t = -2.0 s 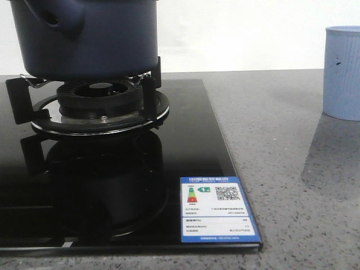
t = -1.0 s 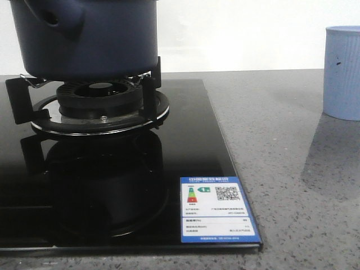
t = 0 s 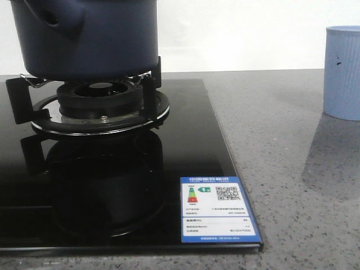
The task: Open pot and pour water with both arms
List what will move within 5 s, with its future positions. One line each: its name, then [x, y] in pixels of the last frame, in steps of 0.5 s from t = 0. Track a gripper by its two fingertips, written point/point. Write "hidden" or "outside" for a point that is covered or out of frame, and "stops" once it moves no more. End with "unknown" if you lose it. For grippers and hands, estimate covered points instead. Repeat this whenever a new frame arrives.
light blue ribbed cup: [344, 74] [344, 74] [344, 74] [344, 74] [344, 74] [344, 74] [346, 73] [341, 44] [320, 9] hidden hidden
right black gripper: outside outside outside [342, 92]/[359, 90] [329, 91]/[359, 88] [313, 89]/[359, 86] [319, 87]/[359, 83] [311, 62]/[359, 59] [283, 7]/[344, 1] outside outside

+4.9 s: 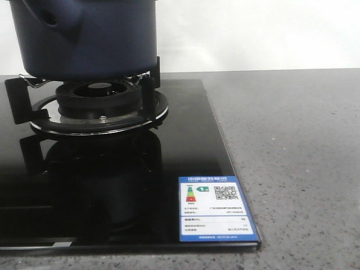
light blue ribbed cup: hidden hidden hidden hidden hidden hidden hidden hidden hidden [353, 27] [349, 61]
right black gripper: outside outside outside outside outside outside outside outside outside [338, 25]/[359, 23] [329, 80]/[359, 77]

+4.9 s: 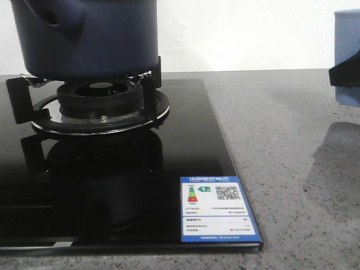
light blue ribbed cup: [349, 58] [346, 73] stops
right black gripper: [330, 78]/[359, 74] [325, 91]/[359, 87] [323, 93]/[359, 88] outside outside outside outside outside outside outside outside

